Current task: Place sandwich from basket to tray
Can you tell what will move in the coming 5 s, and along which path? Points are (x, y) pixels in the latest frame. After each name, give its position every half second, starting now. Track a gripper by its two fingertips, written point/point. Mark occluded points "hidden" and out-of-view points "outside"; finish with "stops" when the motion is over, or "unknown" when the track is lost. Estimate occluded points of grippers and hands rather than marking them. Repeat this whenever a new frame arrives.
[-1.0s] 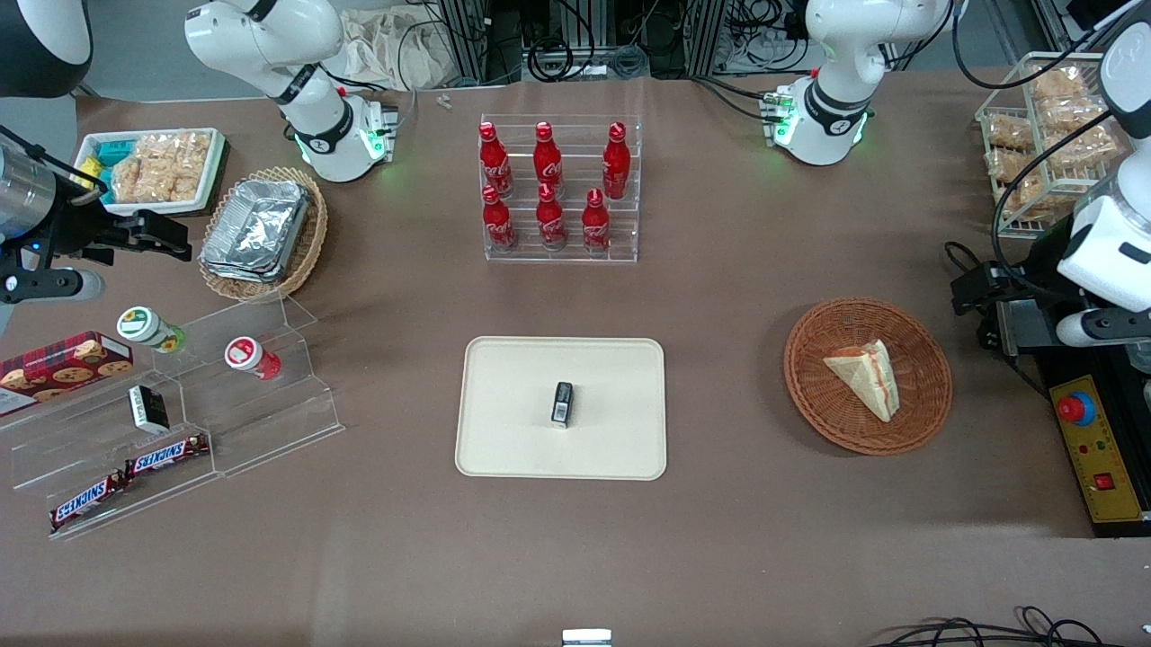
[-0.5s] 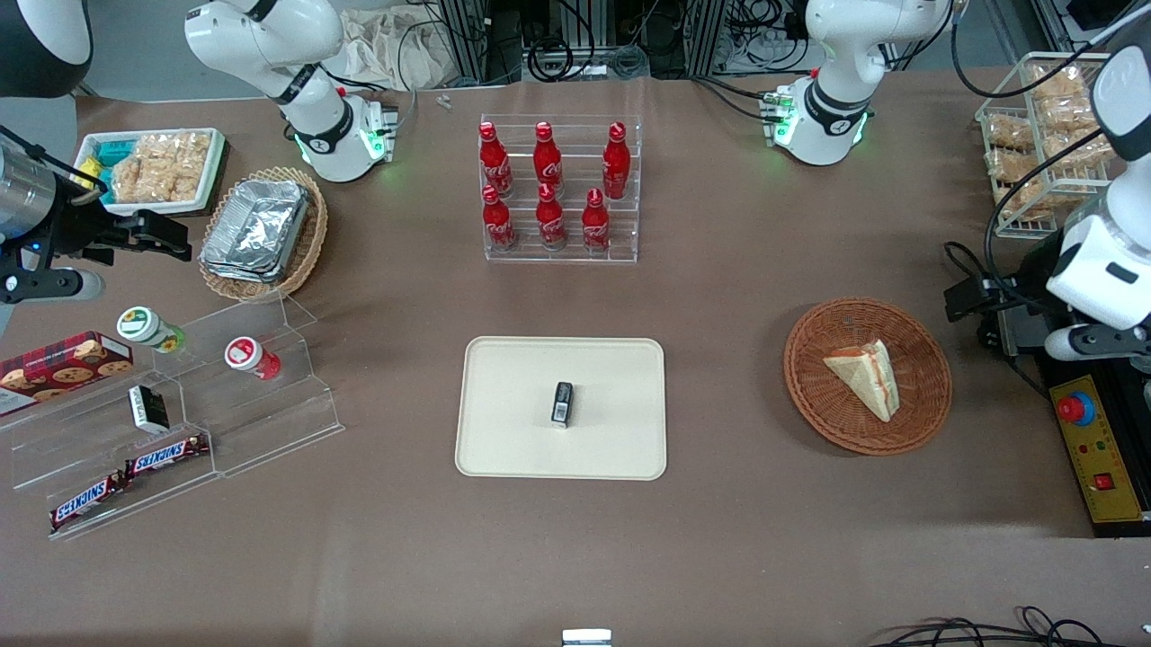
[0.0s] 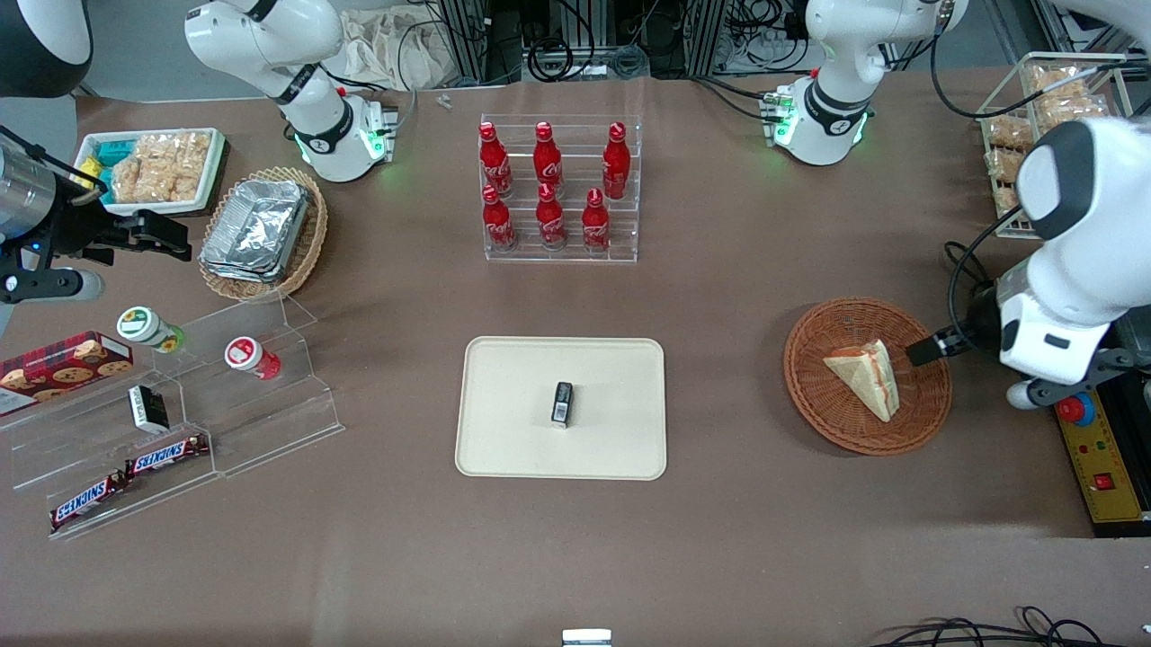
triangular sandwich: (867, 376) (867, 376) (867, 376) (867, 376) (867, 376) (867, 376) (869, 377) (875, 379) (808, 372) (719, 368) hidden
gripper: (915, 369)/(968, 346) (888, 382)/(926, 352) (888, 377)/(922, 346) (881, 383)/(910, 350) (888, 383)/(917, 348) (877, 386)/(905, 352) (867, 382)/(887, 356) (873, 380)/(880, 371) (812, 362)/(820, 358) (681, 366)/(689, 363) (634, 416)/(642, 415)

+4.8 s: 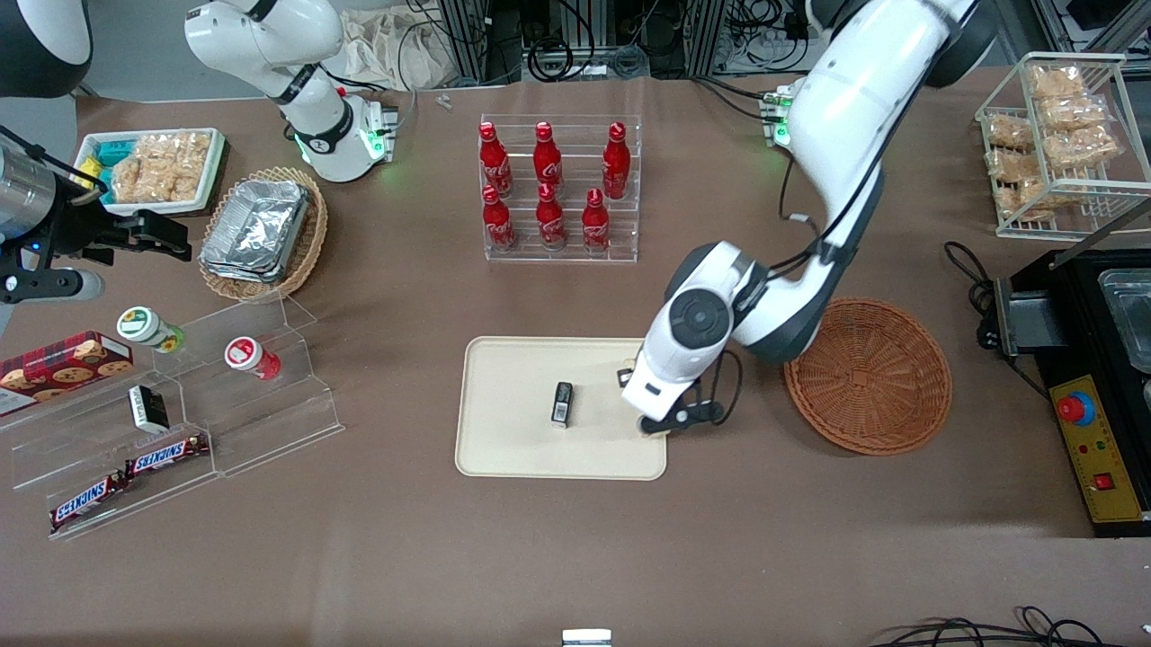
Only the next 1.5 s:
gripper: (644, 392)/(652, 390) (631, 420)/(641, 419) (622, 424)/(668, 416) (730, 379)/(793, 364)

